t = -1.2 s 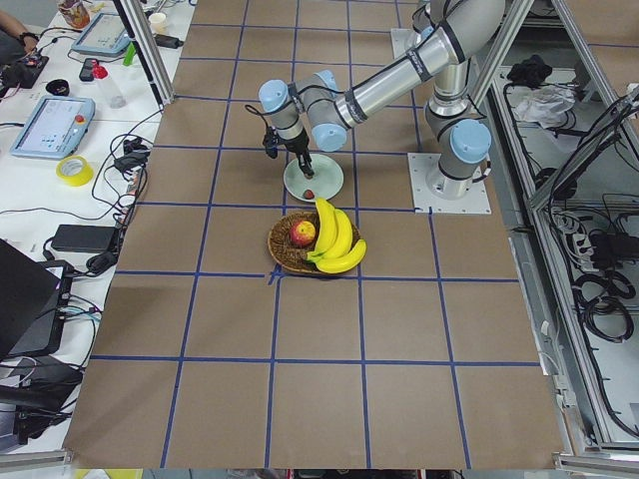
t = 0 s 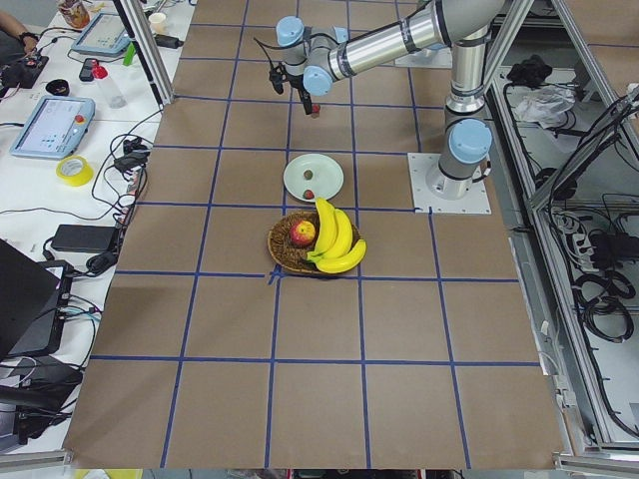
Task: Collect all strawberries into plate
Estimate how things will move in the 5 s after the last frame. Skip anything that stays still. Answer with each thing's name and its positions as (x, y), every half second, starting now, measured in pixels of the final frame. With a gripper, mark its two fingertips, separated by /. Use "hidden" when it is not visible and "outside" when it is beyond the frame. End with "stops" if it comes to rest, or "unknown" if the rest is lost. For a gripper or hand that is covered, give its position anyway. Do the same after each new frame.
red strawberry: (316, 109) (316, 109) (310, 111) (304, 114) (297, 117) (303, 146) (307, 173) (306, 184) (302, 185) (299, 184) (297, 184)
robot's left gripper: (309, 115)/(303, 96) (316, 111)/(306, 93) (319, 115)/(311, 100) (315, 111)/(311, 106) (298, 118)/(296, 112) (300, 152)/(299, 146) (309, 174)/(308, 168) (305, 174)/(303, 157) (290, 142)/(290, 123) (300, 99)/(301, 80) (309, 86)/(309, 66)

